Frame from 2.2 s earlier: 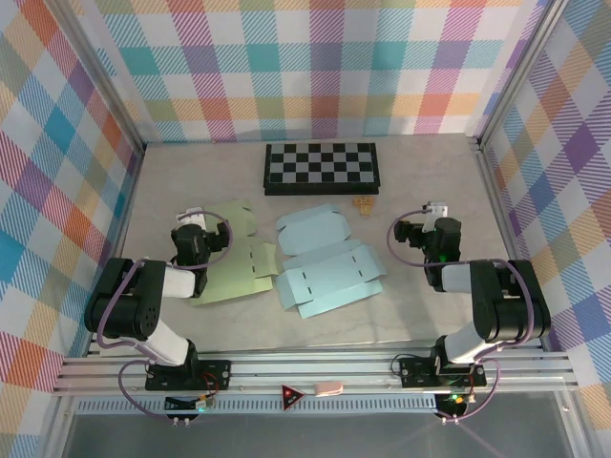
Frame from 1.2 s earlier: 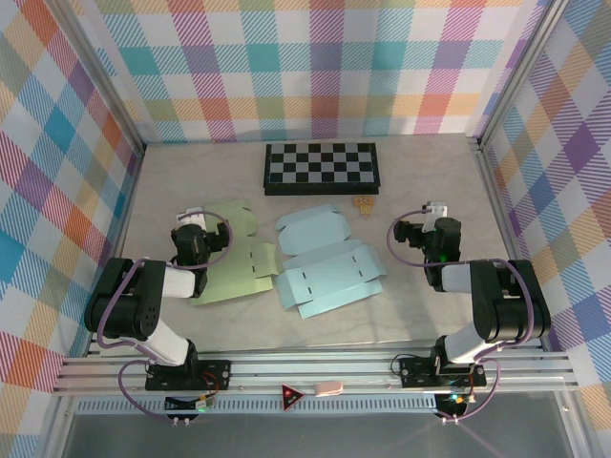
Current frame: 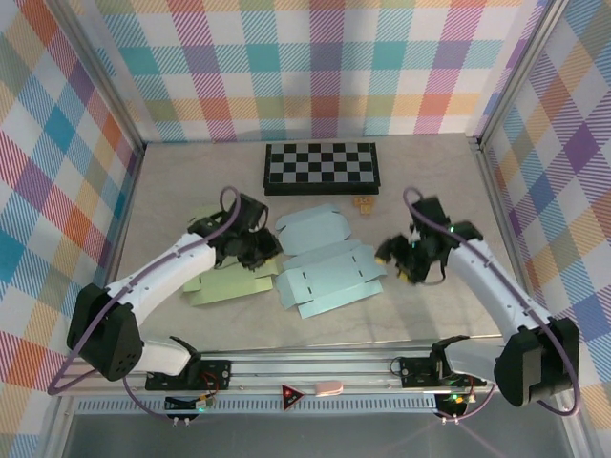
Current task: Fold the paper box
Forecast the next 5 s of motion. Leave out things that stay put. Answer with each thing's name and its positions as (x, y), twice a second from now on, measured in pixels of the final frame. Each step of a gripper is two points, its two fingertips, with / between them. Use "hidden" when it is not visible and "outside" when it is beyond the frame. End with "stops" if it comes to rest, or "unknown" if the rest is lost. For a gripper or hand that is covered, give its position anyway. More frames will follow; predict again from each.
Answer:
light blue paper box blank: (327, 261) (327, 261) (327, 261) (324, 258) (325, 258) (325, 258) (325, 258) (324, 257) (326, 245) (335, 231) (342, 225)
robot's left gripper: (272, 255)/(277, 251) (287, 266)/(291, 263) (291, 268)/(295, 265) (291, 258)/(301, 255) (299, 264)/(316, 275) (279, 256)/(293, 256) (284, 257)/(297, 256) (288, 260)/(299, 259) (288, 247)/(302, 247) (309, 242)/(331, 263) (317, 253)/(342, 284)
robot's right gripper: (379, 258)/(396, 272) (376, 267)/(384, 283) (375, 264)/(379, 277) (382, 254)/(382, 254) (389, 222)/(390, 228) (378, 255)/(383, 271) (377, 254)/(380, 267) (375, 252)/(377, 263) (373, 237)/(373, 238) (383, 201)/(383, 201) (386, 195)/(386, 195)

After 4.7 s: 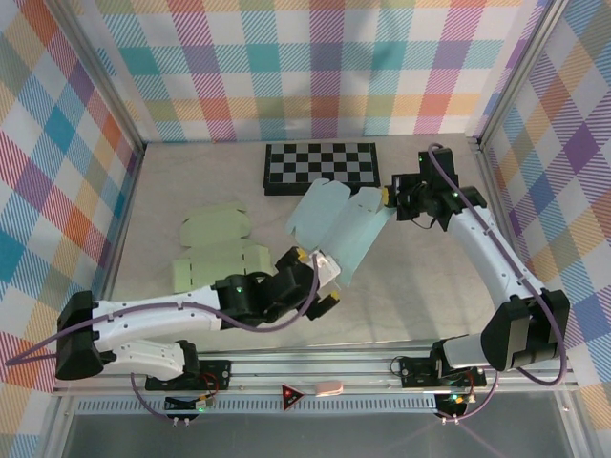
light blue paper box blank: (339, 227) (344, 224) (345, 224) (352, 220) (347, 200) (340, 232) (337, 252) stops
robot's left gripper: (306, 256)/(331, 288) (326, 252)/(351, 282) (343, 239)/(361, 262) (353, 231)/(353, 231) (312, 163)/(313, 163) (309, 226)/(309, 226) (315, 218)/(315, 219) (318, 219)/(318, 220) (318, 220)/(318, 220) (299, 204)/(319, 218) (271, 238)/(297, 248)
robot's right gripper: (385, 195)/(385, 195) (387, 192)/(387, 192) (388, 193)/(388, 193) (398, 152)/(399, 181) (449, 114)/(457, 147) (371, 186)/(385, 207) (340, 191)/(347, 213) (327, 194)/(333, 208) (331, 207)/(332, 209) (336, 206)/(336, 206) (342, 204)/(342, 204)

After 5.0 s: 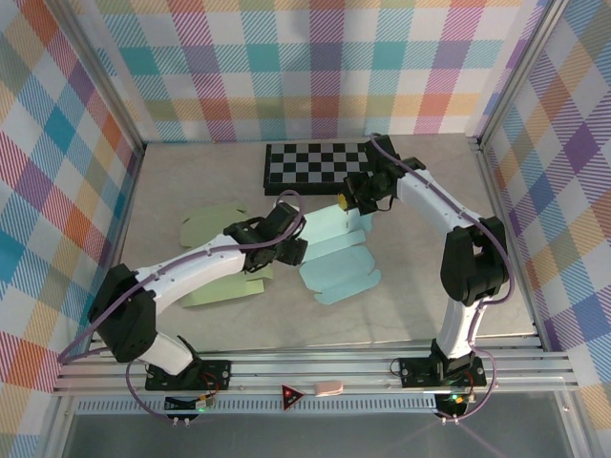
light blue paper box blank: (333, 253) (331, 249) (339, 250) (342, 250) (342, 248) (342, 247) (342, 246) (342, 246) (343, 247) (346, 244) (349, 227)
robot's left gripper: (271, 238)/(297, 248) (283, 243)/(284, 243) (292, 241)/(292, 241) (293, 240)/(294, 240) (293, 240)/(293, 240) (278, 194)/(297, 189) (303, 209)/(318, 197) (312, 218)/(326, 203) (320, 215)/(332, 202) (281, 192)/(289, 181) (290, 229)/(293, 223)
robot's right gripper: (342, 204)/(342, 204) (343, 203)/(343, 203) (333, 190)/(340, 209) (336, 201)/(341, 211) (340, 203)/(340, 203) (340, 202)/(340, 203) (340, 204)/(340, 204) (340, 204)/(340, 204) (342, 207)/(342, 207) (350, 202)/(350, 202) (364, 185)/(364, 185)

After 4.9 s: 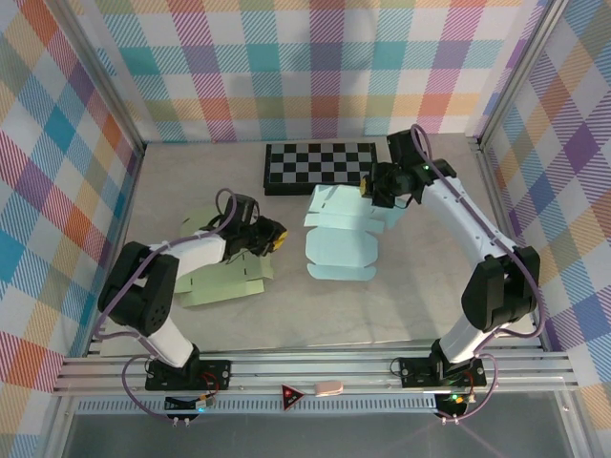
light blue paper box blank: (348, 229) (350, 217) (347, 218) (354, 221) (361, 243) (363, 239) (364, 239) (363, 239) (363, 241) (362, 243) (360, 245)
robot's left gripper: (282, 238)/(285, 233) (304, 215)/(306, 206) (314, 219)/(318, 208) (306, 230)/(317, 218) (265, 240)/(277, 230) (289, 238)/(299, 236) (302, 232)/(313, 233) (315, 234)/(324, 237) (318, 233)/(328, 236) (322, 234)/(331, 236) (319, 239)/(330, 242)
robot's right gripper: (362, 190)/(362, 190) (372, 181)/(372, 181) (370, 182)/(370, 182) (371, 182)/(371, 182) (357, 204)/(357, 204) (352, 200)/(352, 200) (348, 200)/(348, 200) (347, 198)/(347, 198) (346, 200)/(346, 200) (348, 203)/(348, 203) (350, 205)/(350, 205)

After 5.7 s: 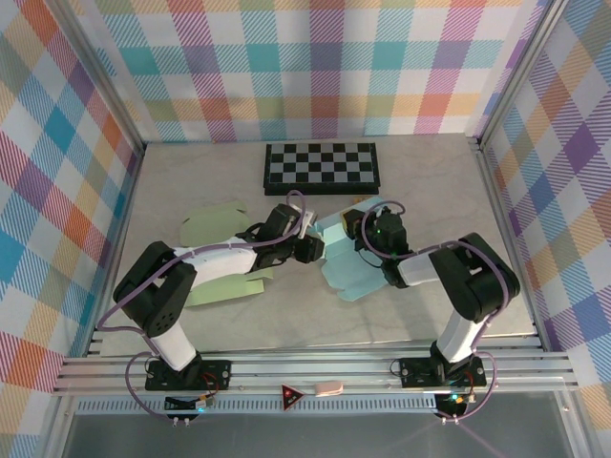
light blue paper box blank: (356, 247) (355, 245) (354, 244) (353, 244) (351, 243) (348, 241) (349, 239) (348, 238) (346, 235) (334, 217) (329, 220)
robot's left gripper: (311, 244)/(322, 248) (314, 248)/(323, 251) (315, 247)/(325, 250) (315, 245)/(326, 248) (314, 241)/(324, 242) (313, 235)/(321, 236) (316, 229)/(318, 229) (315, 226)/(320, 226) (316, 222)/(317, 222) (300, 205)/(301, 205) (290, 220)/(291, 220)
robot's right gripper: (342, 213)/(342, 214) (340, 213)/(340, 213) (340, 213)/(340, 213) (339, 214)/(339, 214) (340, 213)/(340, 213) (338, 211)/(338, 211) (340, 207)/(340, 207) (341, 207)/(341, 208) (338, 208)/(337, 218) (371, 161)/(376, 183) (355, 161)/(367, 174)

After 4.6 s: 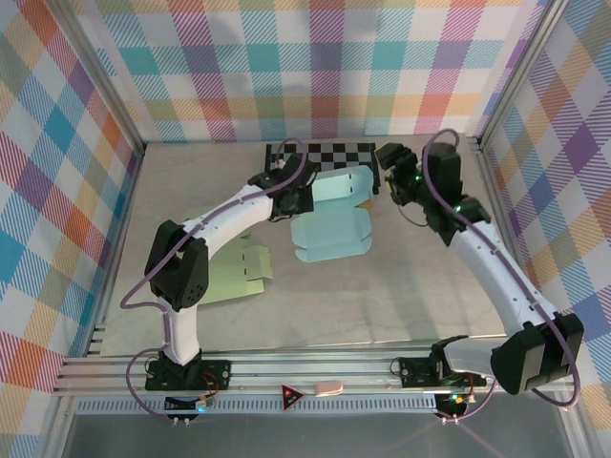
light blue paper box blank: (331, 213) (328, 222) (324, 231) (324, 233) (324, 232) (324, 230) (324, 228) (325, 228) (325, 228) (324, 230) (324, 189)
robot's left gripper: (298, 203)/(299, 203) (289, 222)/(290, 222) (287, 224)/(288, 224) (287, 224)/(288, 224) (287, 223)/(288, 222) (288, 219)/(289, 219) (288, 218)/(289, 218) (288, 218)/(288, 218) (288, 218)/(288, 218) (287, 217)/(288, 217) (292, 188)/(293, 188)
robot's right gripper: (377, 154)/(384, 176) (349, 166)/(361, 178) (341, 188)/(354, 199) (332, 186)/(346, 198) (329, 186)/(336, 194) (346, 200)/(355, 210) (351, 212)/(362, 221) (346, 210)/(355, 216) (336, 210)/(343, 215) (329, 206)/(339, 212) (405, 129)/(411, 138)

